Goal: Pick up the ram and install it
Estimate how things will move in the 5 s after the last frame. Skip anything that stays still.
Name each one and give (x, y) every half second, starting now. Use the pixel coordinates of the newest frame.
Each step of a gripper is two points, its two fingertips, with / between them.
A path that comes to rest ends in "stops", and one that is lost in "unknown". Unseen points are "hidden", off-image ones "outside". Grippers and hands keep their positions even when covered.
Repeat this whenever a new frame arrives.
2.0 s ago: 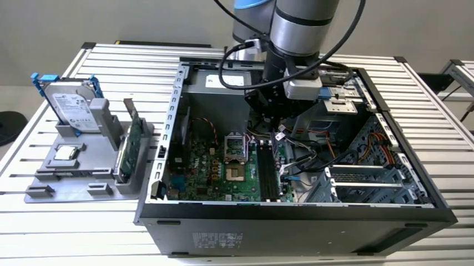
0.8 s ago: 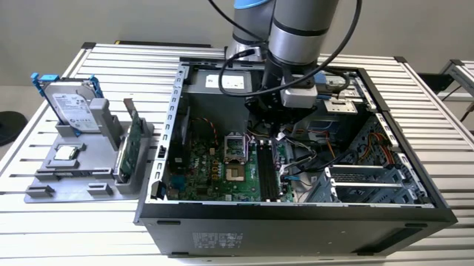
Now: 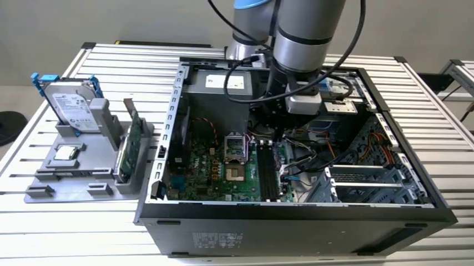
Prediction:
RAM stick: (277, 149) (278, 151) (279, 153) (280, 155) (280, 157) (280, 158) (279, 160) (279, 162) (279, 164) stops
gripper: (276, 138)/(276, 138) (278, 141)/(278, 141) (278, 143)/(278, 143) (279, 146)/(279, 146) (279, 149)/(279, 149) (279, 151)/(279, 151) (279, 154)/(279, 154) (278, 157)/(278, 157) (278, 158)/(278, 158) stops

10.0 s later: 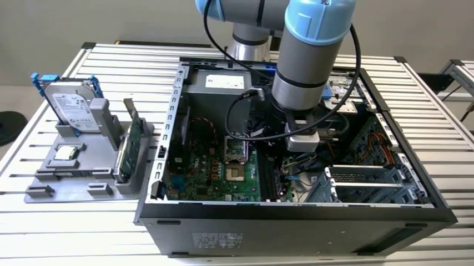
gripper: (277, 165)/(277, 165) (277, 165)/(277, 165) (276, 166)/(276, 166) (276, 166)/(276, 166) (276, 166)/(276, 166) (274, 166)/(279, 166) (257, 162)/(297, 163) (257, 161)/(298, 162) (259, 155)/(301, 155) (260, 149)/(303, 150) (281, 154)/(281, 154)

